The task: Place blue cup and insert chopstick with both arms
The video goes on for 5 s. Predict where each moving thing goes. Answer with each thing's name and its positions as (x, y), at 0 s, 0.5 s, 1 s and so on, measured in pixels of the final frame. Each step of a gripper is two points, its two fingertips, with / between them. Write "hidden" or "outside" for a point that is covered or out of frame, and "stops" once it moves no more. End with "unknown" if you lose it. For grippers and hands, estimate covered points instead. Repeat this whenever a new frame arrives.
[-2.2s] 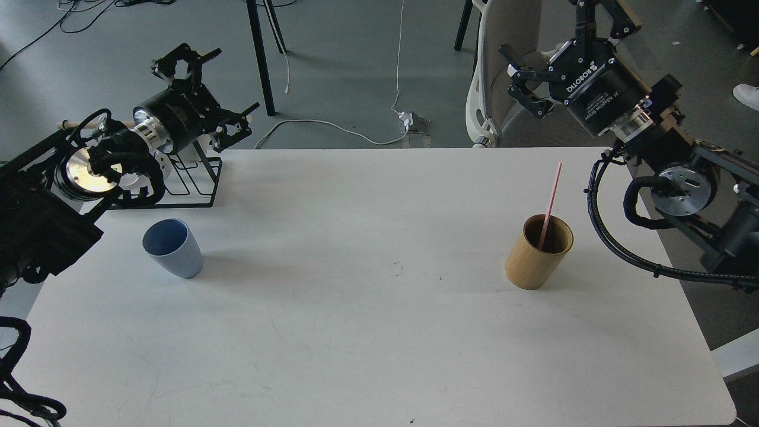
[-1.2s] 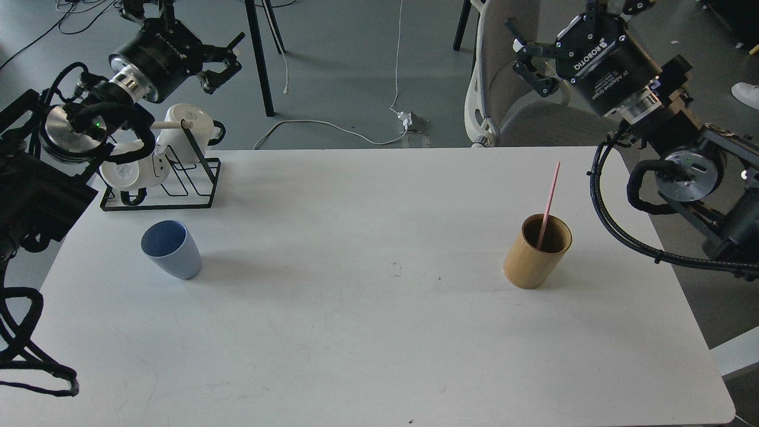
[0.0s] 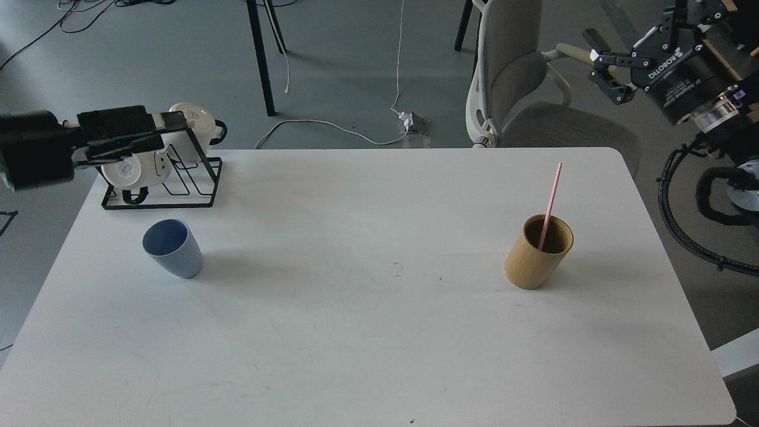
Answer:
blue cup: (173, 248) (173, 248) (173, 248) (173, 248) (180, 243) (187, 238) (231, 234) (382, 245) (398, 268) (389, 273) (390, 275)
robot's left gripper: (182, 128)/(158, 144) (164, 208)/(127, 207) (158, 219)/(121, 219) (162, 228)/(133, 229) (157, 233)/(136, 234) (150, 246)/(149, 246) (200, 211)/(200, 211) (383, 231)/(383, 231) (388, 245)/(388, 244) (389, 255)/(383, 241) (390, 243)/(370, 210)
robot's right gripper: outside/(592, 25) outside/(590, 41) outside/(594, 51) outside/(593, 54) (645, 8)/(593, 63) (646, 15)/(595, 69) (655, 17)/(604, 71) outside outside outside outside/(716, 2)

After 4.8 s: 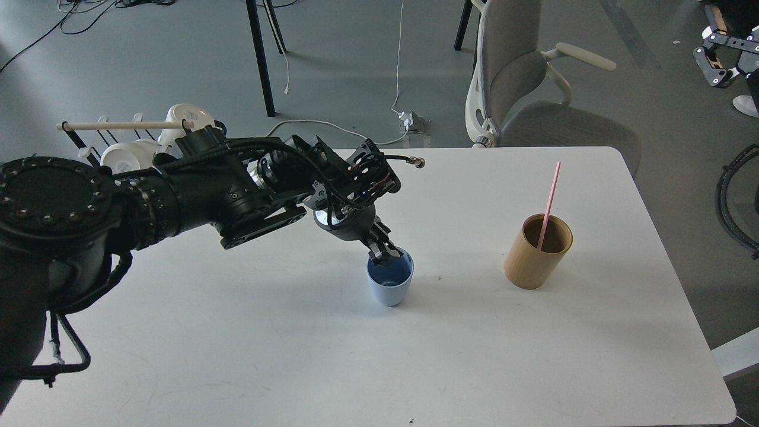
pink chopstick: (547, 219) (547, 219) (547, 219) (546, 219) (544, 218) (511, 205) (452, 181) (393, 157) (376, 187) (377, 212) (373, 225)
robot's left gripper: (393, 254)/(379, 226) (419, 163)/(387, 146) (324, 22)/(331, 66) (329, 35)/(338, 79) (334, 39)/(343, 83) (333, 43)/(342, 87) (310, 63)/(318, 104) (253, 130)/(264, 168) (255, 130)/(267, 168) stops
robot's right gripper: outside/(716, 2) outside/(684, 18) (619, 116)/(644, 127) (544, 180)/(556, 183) (547, 183)/(551, 184) (565, 167)/(565, 167) (639, 38)/(639, 38) (384, 105)/(384, 105) (370, 156)/(370, 156) (359, 170)/(360, 170) (361, 185)/(361, 184)

